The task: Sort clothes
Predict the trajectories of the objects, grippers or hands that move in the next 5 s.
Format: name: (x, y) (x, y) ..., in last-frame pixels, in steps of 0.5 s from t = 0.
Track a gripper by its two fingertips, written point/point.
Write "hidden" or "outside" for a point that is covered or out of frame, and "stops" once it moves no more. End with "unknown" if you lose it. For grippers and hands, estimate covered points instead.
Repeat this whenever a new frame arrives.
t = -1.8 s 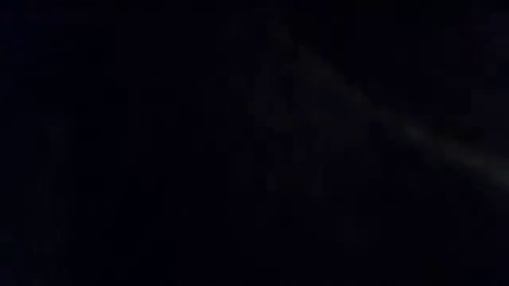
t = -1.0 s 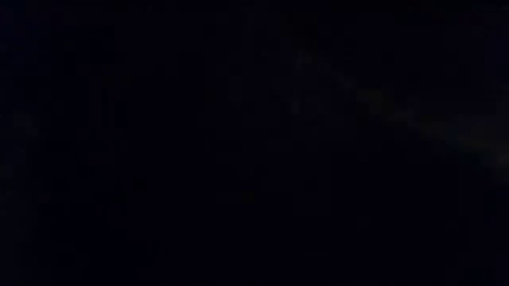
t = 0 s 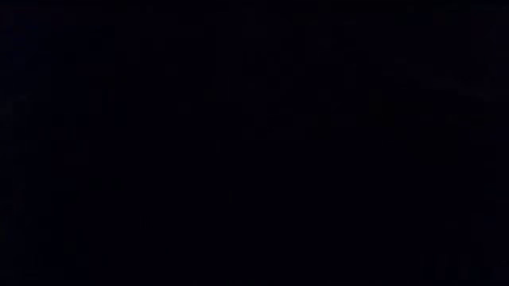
dark blue jeans: (254, 143) (254, 143) (256, 135) (258, 126) (266, 116) (278, 103) (323, 114) (360, 125) (362, 133) stops
robot's left gripper: (348, 59)/(349, 57) (346, 69)/(346, 68) (293, 78)/(298, 69) (218, 41)/(221, 36) (208, 75)/(213, 71) (223, 148)/(228, 145) (268, 104)/(274, 100) (276, 92)/(281, 87) (277, 91)/(283, 86) (277, 91)/(283, 87) (280, 96)/(286, 91)
robot's right gripper: (359, 86)/(340, 107) (332, 114)/(323, 128) (373, 91)/(371, 94) outside outside outside outside (366, 43)/(368, 43) (374, 119)/(375, 118) (381, 109)/(384, 105) (367, 4)/(369, 11)

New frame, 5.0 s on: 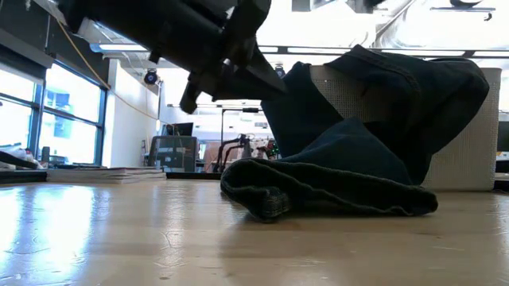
dark blue jeans: (362, 133) (362, 133) (359, 135) (333, 131) (286, 113) (326, 88) (354, 68) (343, 68) (374, 71) (401, 78) (400, 93)
robot's left gripper: (280, 96)/(286, 91) (293, 117)/(311, 114) (284, 193)/(305, 203) (232, 211)/(233, 212) (237, 52)/(238, 52) outside outside outside outside outside outside
robot's right gripper: (367, 4)/(369, 11) outside outside/(403, 10) outside outside outside (331, 17)/(307, 28) (299, 65)/(297, 64) outside outside (364, 74)/(364, 74)

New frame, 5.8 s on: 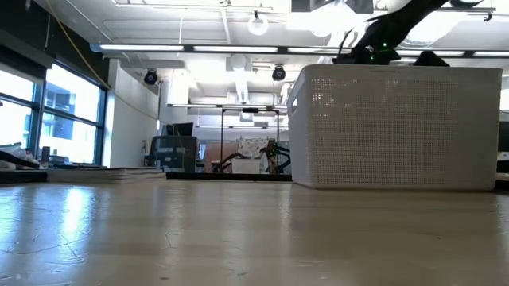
dark blue jeans: (398, 115) (399, 113) (399, 113) (398, 118) (391, 120) stops
robot's right gripper: (361, 147)/(361, 148) (356, 96)/(357, 97) (380, 48)/(384, 53) (419, 101)/(421, 101) (398, 116)/(401, 118) (361, 56)/(363, 59) (358, 141)/(360, 143) (356, 75)/(357, 77) (336, 81)/(337, 84) (372, 123)/(374, 125) (355, 34)/(356, 37)

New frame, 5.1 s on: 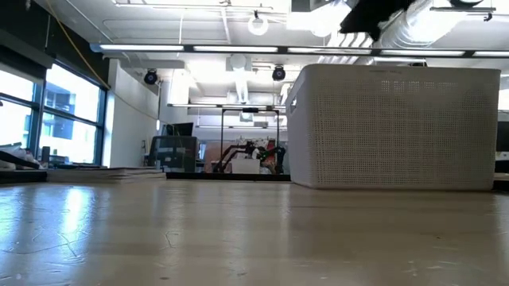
robot's left gripper: outside outside outside outside outside outside outside (152, 39)/(152, 39) (129, 43)/(129, 43) (130, 48)/(130, 48) (130, 52)/(130, 52)
robot's right gripper: (342, 25)/(342, 30) (332, 117)/(333, 121) (332, 87)/(333, 92) (360, 129)/(364, 130) (363, 109)/(367, 110) (404, 15)/(404, 19) outside (501, 4)/(501, 4) outside (420, 16)/(420, 16) (410, 23)/(410, 23)

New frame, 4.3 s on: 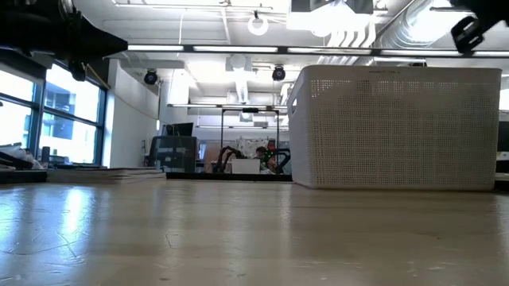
robot's left gripper: (130, 47)/(130, 47) (130, 49)/(130, 49) (129, 57)/(129, 57) (129, 61)/(129, 61) (129, 62)/(129, 62) (128, 69)/(128, 69) (128, 79)/(128, 79) (128, 98)/(128, 98) stops
robot's right gripper: outside (409, 28)/(409, 28) outside (433, 21)/(433, 21) (403, 85)/(403, 85) (400, 72)/(400, 72) (400, 60)/(400, 60) (409, 62)/(409, 62) (426, 50)/(426, 50) (412, 58)/(412, 58) (406, 66)/(406, 66)

